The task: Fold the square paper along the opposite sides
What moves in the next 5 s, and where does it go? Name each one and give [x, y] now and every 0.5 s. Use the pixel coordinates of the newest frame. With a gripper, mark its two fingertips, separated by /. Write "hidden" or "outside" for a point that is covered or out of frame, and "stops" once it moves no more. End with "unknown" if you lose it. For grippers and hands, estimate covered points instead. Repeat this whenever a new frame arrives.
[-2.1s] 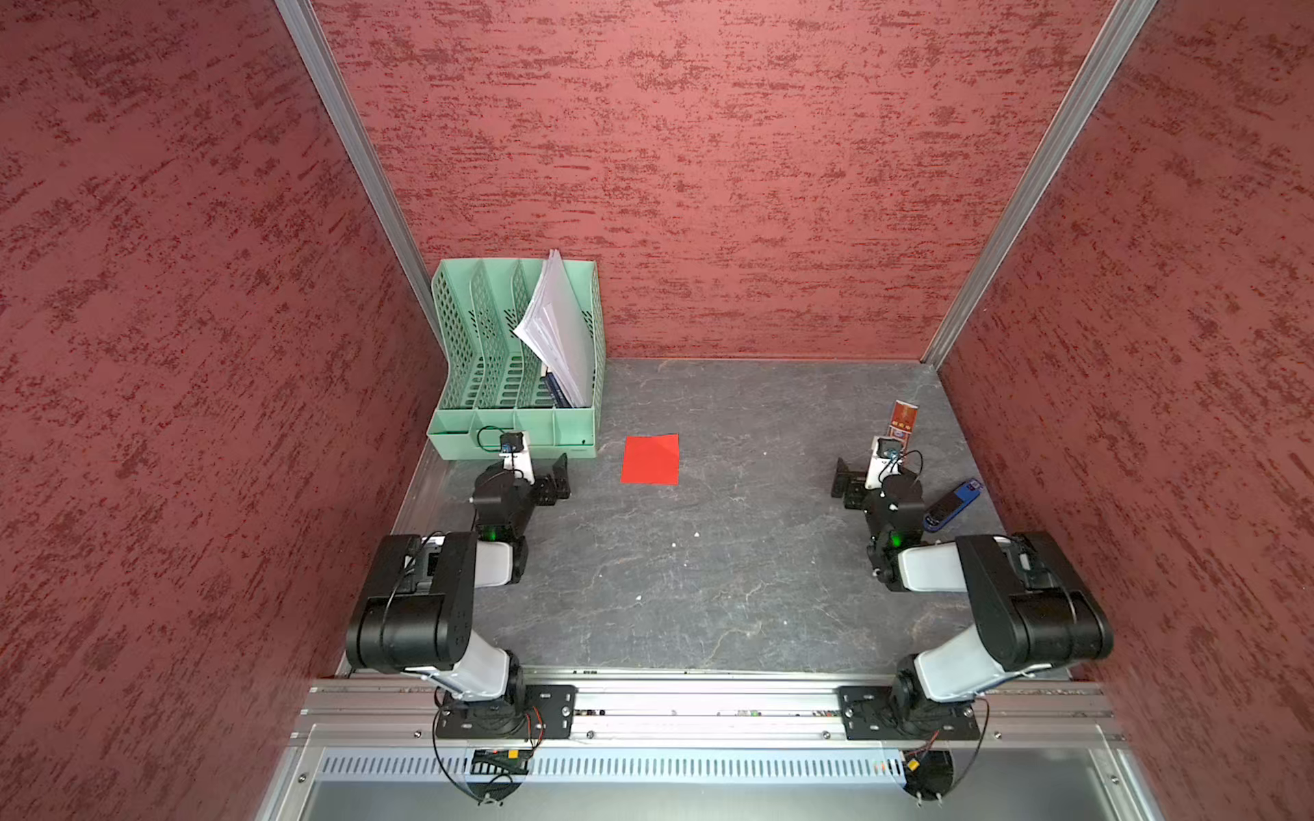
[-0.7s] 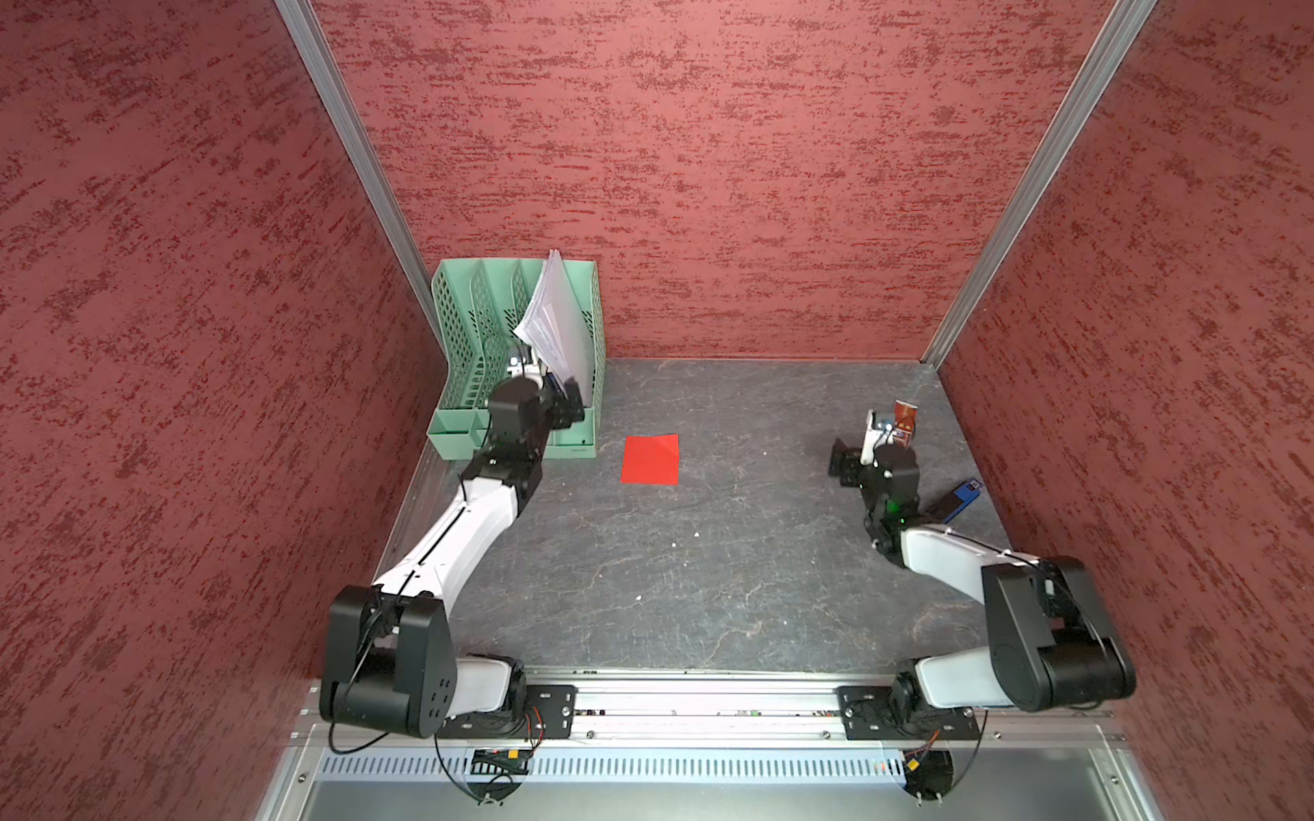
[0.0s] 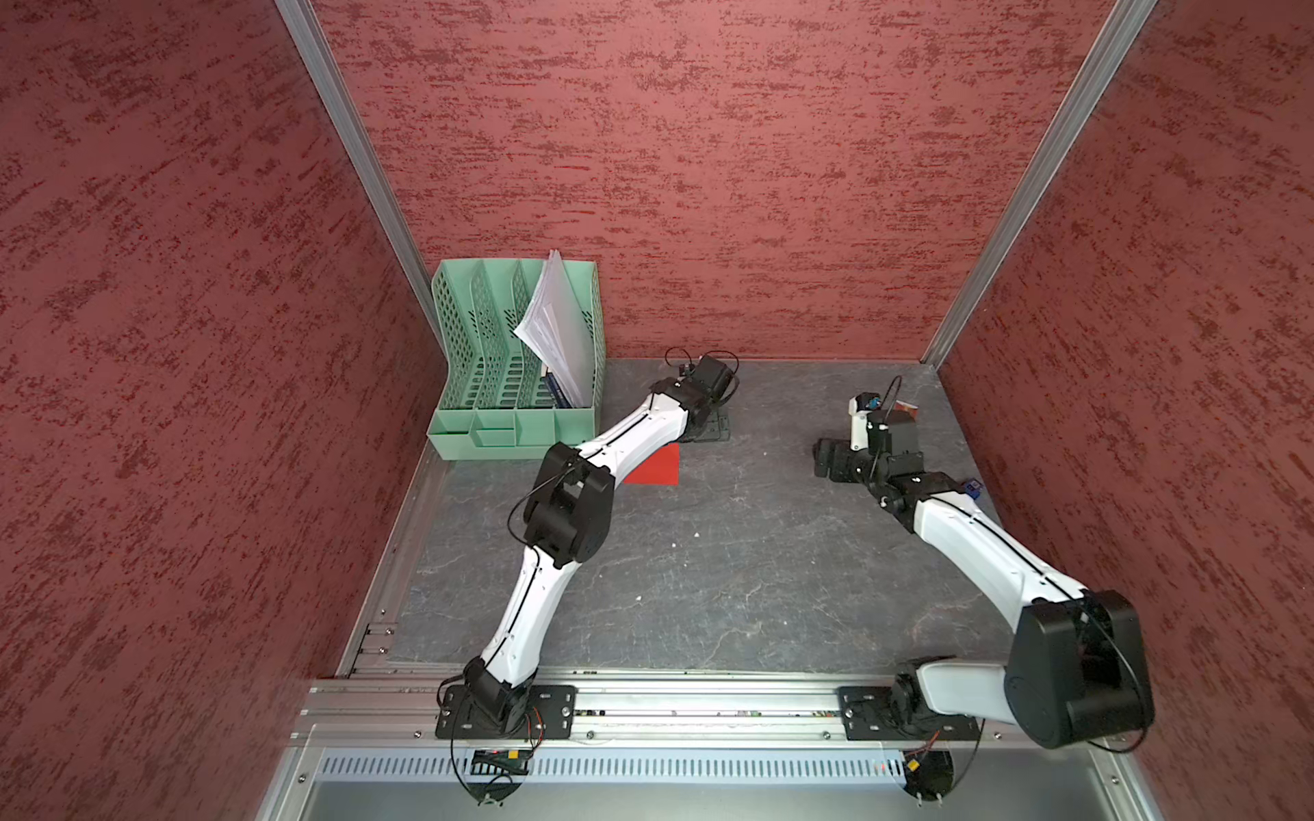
red square paper: [651, 460] [651, 460] [651, 460] [651, 459] [654, 453] hidden hidden [757, 406] [762, 407] [767, 424] [778, 416]
robot's left gripper: [670, 431]/[714, 428] [659, 447]/[691, 445] [661, 446]/[678, 444] [669, 443]/[674, 442] [676, 438]/[676, 438] [710, 370]/[710, 370] [707, 400]/[707, 400] [739, 395]/[739, 395] [741, 399]/[741, 399] [739, 411]/[739, 411] [738, 396]/[738, 396]
robot's right gripper: [815, 448]/[860, 450] [805, 453]/[845, 455] [799, 456]/[837, 457] [797, 456]/[833, 457] [795, 457]/[831, 458] [779, 442]/[809, 434] [775, 461]/[781, 427] [790, 449]/[786, 400] [787, 446]/[787, 398] [789, 443]/[789, 395] [795, 437]/[794, 404]

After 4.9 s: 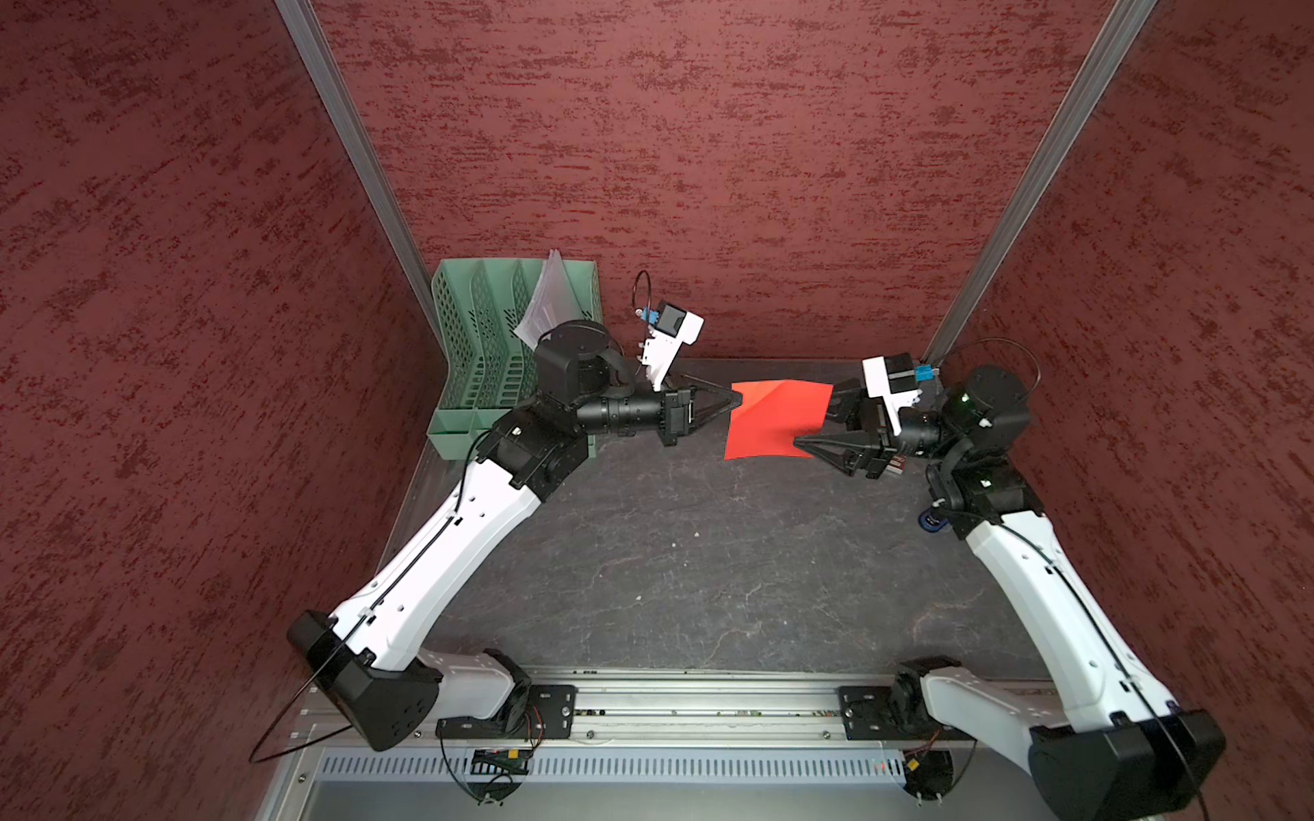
robot's left gripper: [740, 399]/[740, 399] [735, 389]/[735, 389] [735, 396]/[735, 396] [732, 393]/[732, 393] [730, 390]/[730, 390] [704, 377]/[744, 407] [702, 385]/[734, 421] [724, 376]/[741, 410] [722, 380]/[728, 399] [722, 393]/[729, 416] [721, 393]/[725, 410]
robot's right gripper: [796, 438]/[794, 402] [794, 427]/[794, 407] [790, 420]/[791, 408] [784, 424]/[785, 417] [784, 420]/[784, 419] [782, 413]/[782, 412] [780, 414]/[781, 413] [776, 421]/[777, 420] stops

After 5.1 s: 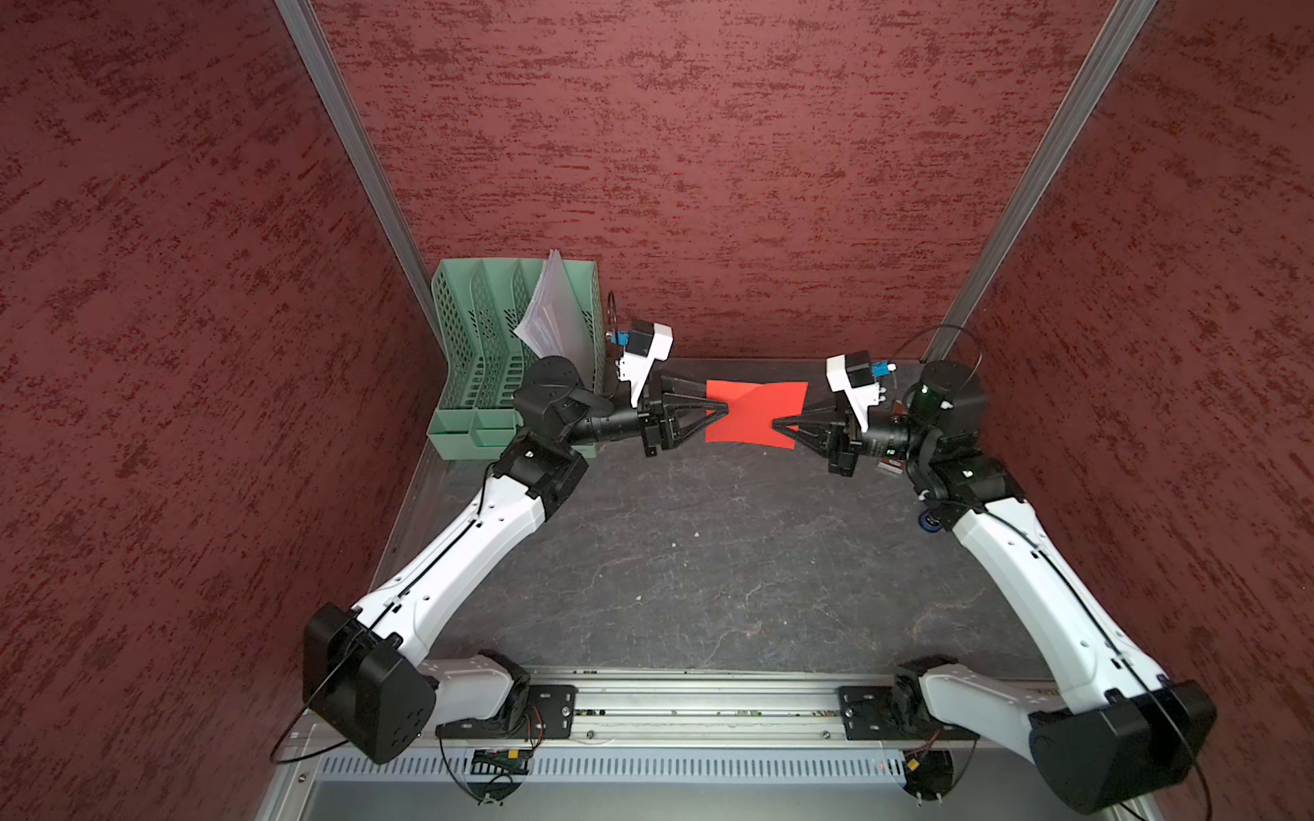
robot's left gripper: [722, 392]/[726, 407] [723, 401]/[726, 413] [724, 400]/[726, 408] [726, 404]/[727, 406] [727, 408]/[727, 411] [727, 408]/[727, 408] [726, 408]/[726, 408] [716, 405]/[716, 405] [729, 421]/[729, 421] [733, 401]/[733, 401] [738, 404]/[738, 404]
robot's right gripper: [773, 423]/[773, 422] [773, 422]/[773, 421] [773, 422]/[773, 421] [773, 422]/[773, 421] [773, 422]/[773, 421] [773, 422]/[773, 421] [772, 437]/[775, 407] [798, 416]/[809, 372] [797, 414]/[805, 373] [798, 427]/[800, 386] [784, 433]/[783, 393]

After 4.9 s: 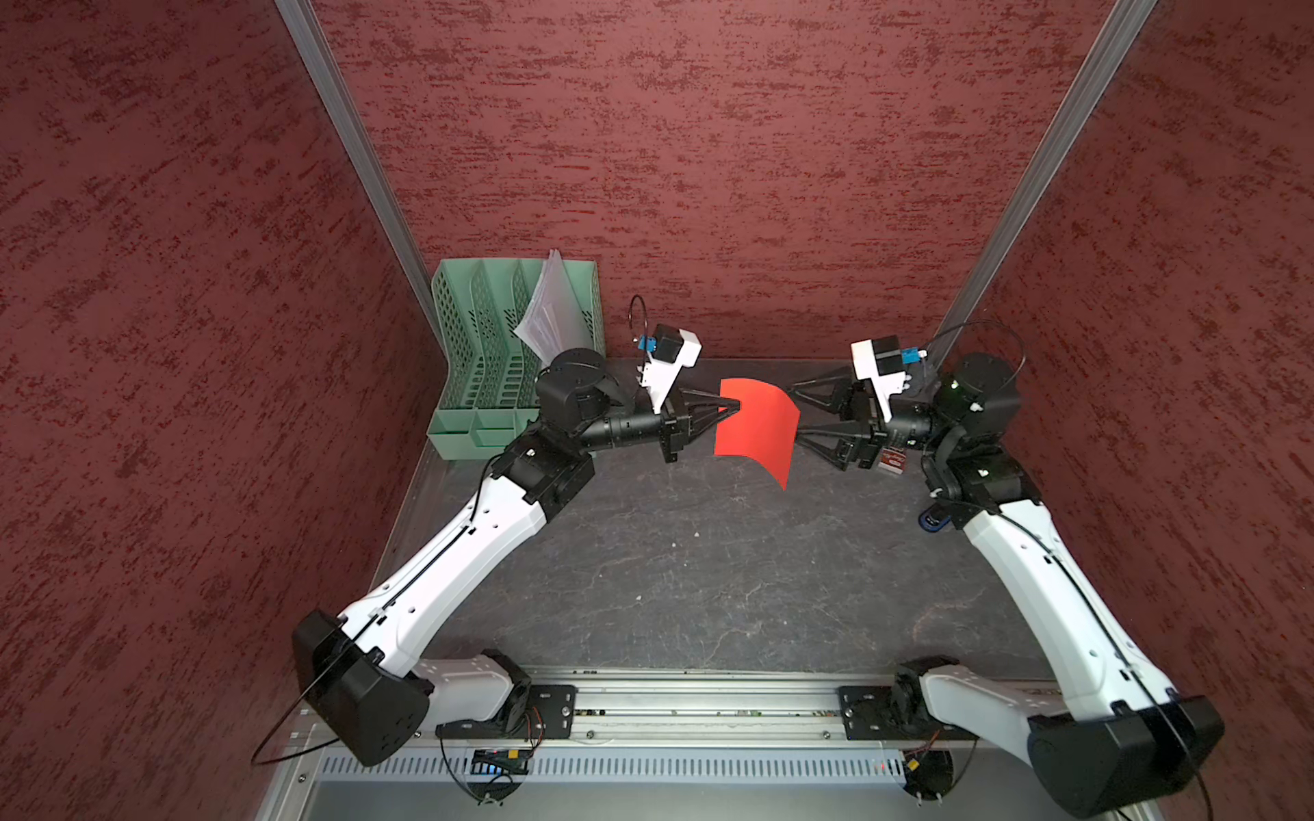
robot's right gripper: [787, 431]/[786, 391] [776, 438]/[774, 398] [772, 442]/[769, 403] [762, 442]/[759, 404] [754, 441]/[751, 402] [752, 434]/[750, 404] [752, 424]/[751, 398] [745, 425]/[744, 401] stops

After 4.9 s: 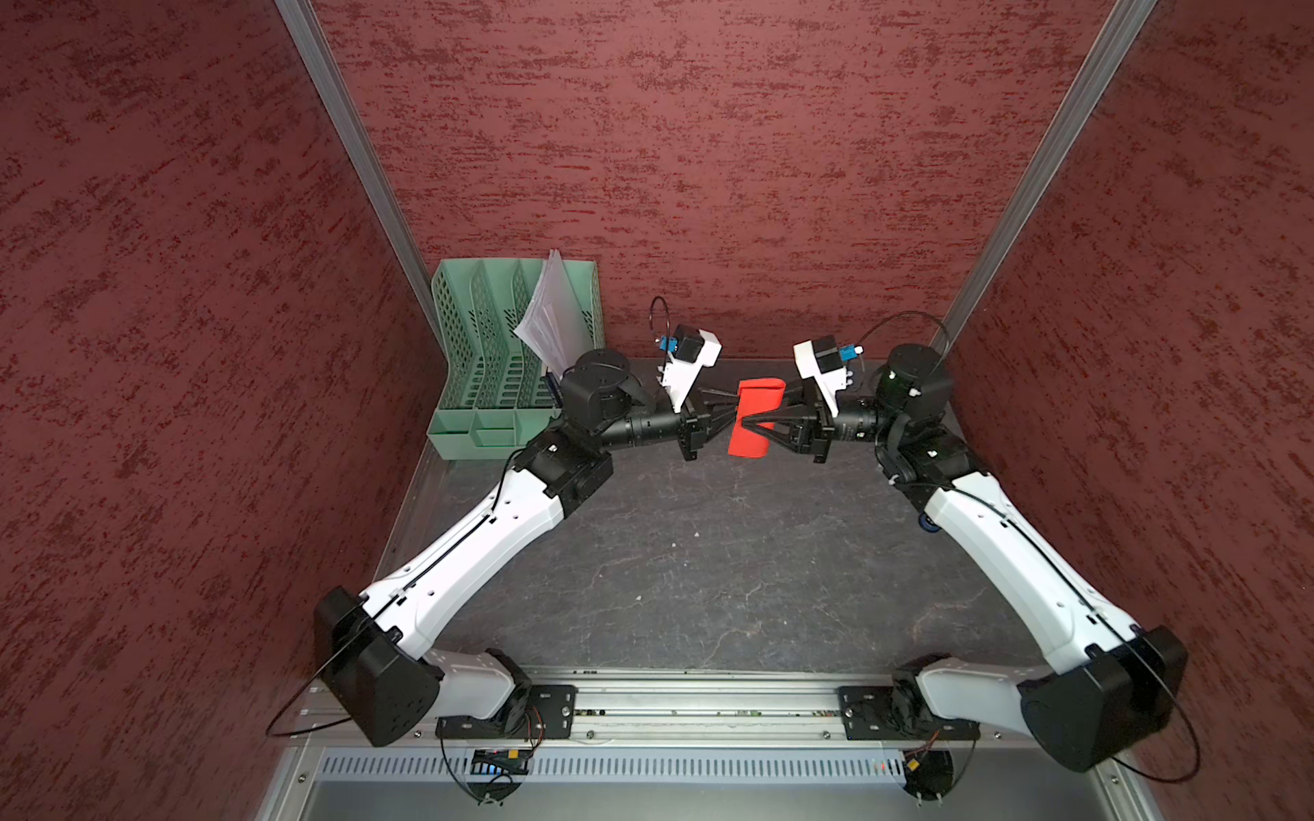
robot's left gripper: [754, 403]/[754, 403] [755, 406]/[755, 406] [755, 402]/[755, 402] [755, 402]/[755, 402] [753, 399]/[754, 401] [695, 360]/[724, 395] [701, 378]/[730, 420] [722, 391]/[748, 431] [736, 406]/[749, 427] [742, 408]/[749, 420] [747, 413]/[749, 417]

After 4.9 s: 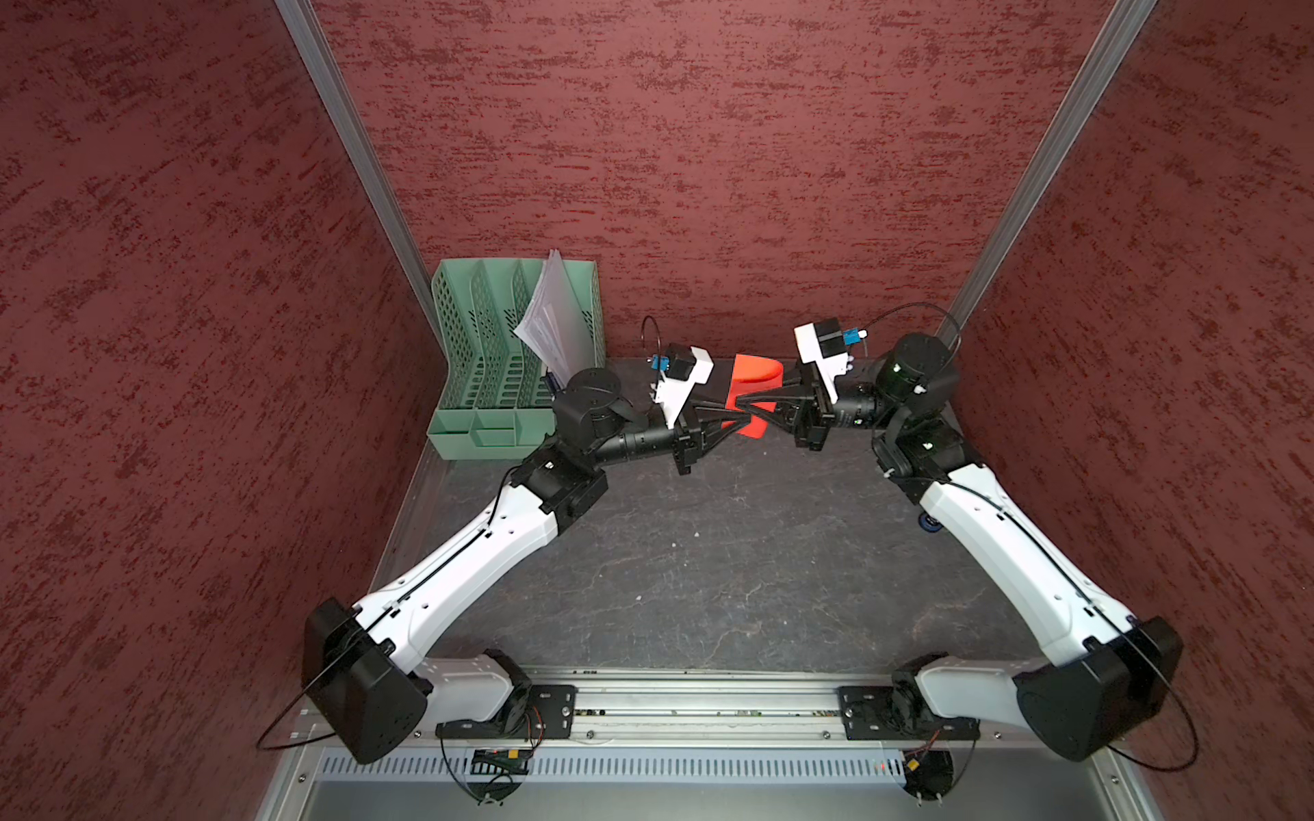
red square paper: [753, 394] [752, 397] [744, 407] [739, 430] [741, 435] [745, 437] [747, 433] stops
robot's left gripper: [747, 413]/[749, 417] [748, 417]/[749, 418] [738, 432]/[739, 433] [730, 452]/[731, 456] [735, 457]/[736, 461] [741, 462]/[741, 466] [743, 458]/[743, 462] [744, 443]/[745, 448] stops
robot's right gripper: [736, 399]/[736, 397] [736, 415]/[735, 380] [761, 413]/[768, 360] [765, 432]/[766, 389] [773, 433]/[765, 394] [768, 422]/[762, 395] [765, 416]/[760, 395] [766, 418]/[759, 398] [763, 422]/[755, 397] [758, 415]/[754, 404] [758, 412]/[756, 406]

